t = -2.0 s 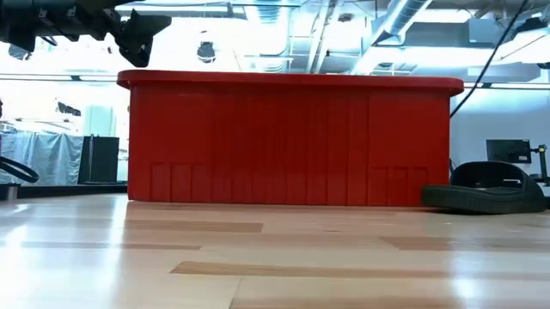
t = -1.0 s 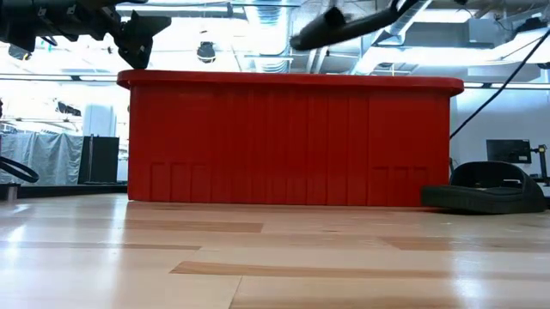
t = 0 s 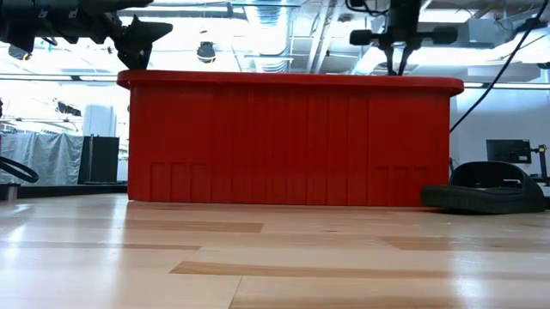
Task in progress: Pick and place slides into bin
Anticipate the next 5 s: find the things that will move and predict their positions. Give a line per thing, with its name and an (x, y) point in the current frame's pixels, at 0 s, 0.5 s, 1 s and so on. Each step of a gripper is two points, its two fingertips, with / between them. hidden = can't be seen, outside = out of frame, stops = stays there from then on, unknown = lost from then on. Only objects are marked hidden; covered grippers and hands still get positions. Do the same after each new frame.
robot's left gripper: (171, 26)/(153, 1) (169, 38)/(150, 14) (167, 34)/(148, 8) (169, 35)/(149, 11) (170, 34)/(152, 10) (170, 34)/(152, 10) (170, 35)/(152, 11) (173, 40)/(156, 20) (169, 43)/(151, 25) (169, 42)/(149, 24) (166, 39)/(144, 19)
robot's right gripper: (393, 82)/(395, 83) (373, 88)/(375, 88) (377, 88)/(379, 89) (378, 89)/(380, 89) (372, 82)/(374, 82) (386, 77)/(388, 77) (372, 96)/(374, 96) (368, 99)/(370, 99) (363, 113)/(364, 113) (364, 113)/(366, 113) (364, 115)/(370, 115)

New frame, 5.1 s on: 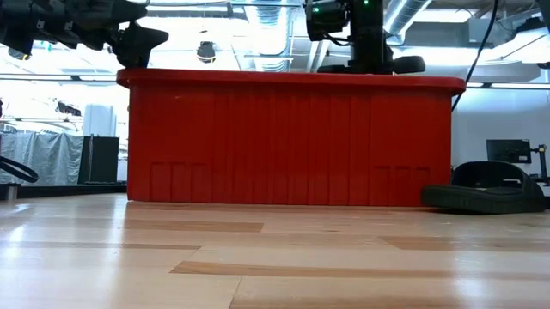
robot's right gripper: (363, 115)/(370, 115) (363, 115)/(370, 115) (359, 115)/(371, 115) (355, 115)/(374, 115) (356, 116)/(376, 116) (354, 117)/(377, 117) (348, 117)/(372, 118) (348, 119)/(373, 119) (357, 120)/(383, 118) stops

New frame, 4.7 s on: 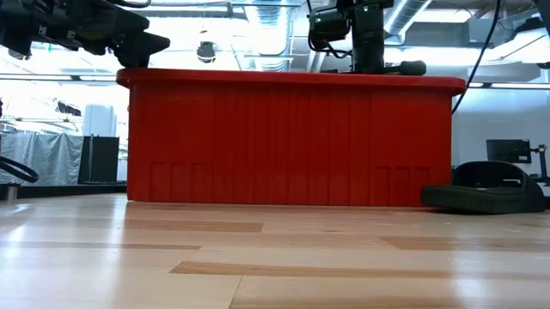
robot's left gripper: (169, 43)/(148, 28) (169, 43)/(148, 28) (169, 43)/(148, 28) (169, 43)/(148, 28) (167, 48)/(146, 34) (166, 50)/(145, 41) stops
robot's right gripper: (358, 120)/(383, 118) (354, 119)/(378, 118) (348, 81)/(365, 81) (349, 30)/(358, 30) outside (409, 24)/(414, 27) (465, 104)/(474, 102) (424, 136)/(431, 135) (443, 165)/(453, 161) (450, 186)/(460, 180) (442, 186)/(451, 180)

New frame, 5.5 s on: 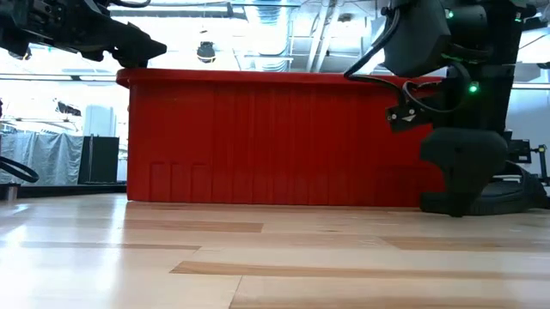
black slide sandal: (486, 191) (494, 190) (502, 190) (510, 190) (472, 113) (433, 46) hidden hidden (336, 0) (329, 21) (341, 59)
robot's right gripper: (458, 228)/(463, 212) (463, 220)/(465, 215) (466, 215)/(467, 214) (484, 194)/(484, 194) (509, 93)/(509, 93) outside outside outside outside outside (347, 50)/(347, 50)

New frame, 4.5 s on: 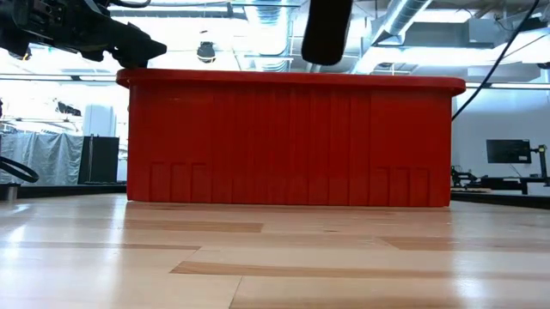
black slide sandal: (329, 21) (341, 59) hidden hidden hidden hidden hidden hidden hidden hidden hidden
robot's right gripper: outside (347, 50)/(347, 50) (363, 80)/(363, 80) (362, 87)/(362, 87) (362, 88)/(362, 88) (359, 87)/(359, 87) (357, 95)/(357, 95) (356, 103)/(356, 103) (357, 103)/(357, 103) (359, 104)/(359, 104) (370, 111)/(370, 111)

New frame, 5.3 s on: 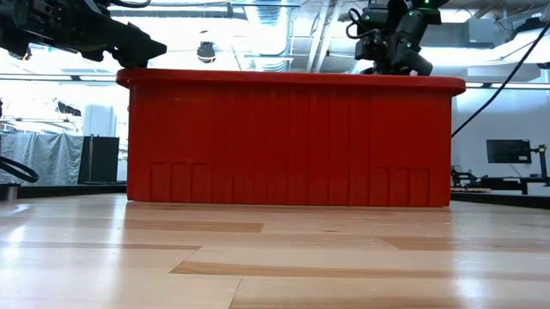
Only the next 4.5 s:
robot's right gripper: (371, 111)/(371, 111) (374, 109)/(374, 109) (376, 109)/(376, 109) (376, 109)/(376, 109) (376, 109)/(376, 109) (375, 109)/(375, 109) (370, 108)/(370, 108) (369, 108)/(369, 108) (379, 113)/(379, 113) (384, 113)/(384, 113)

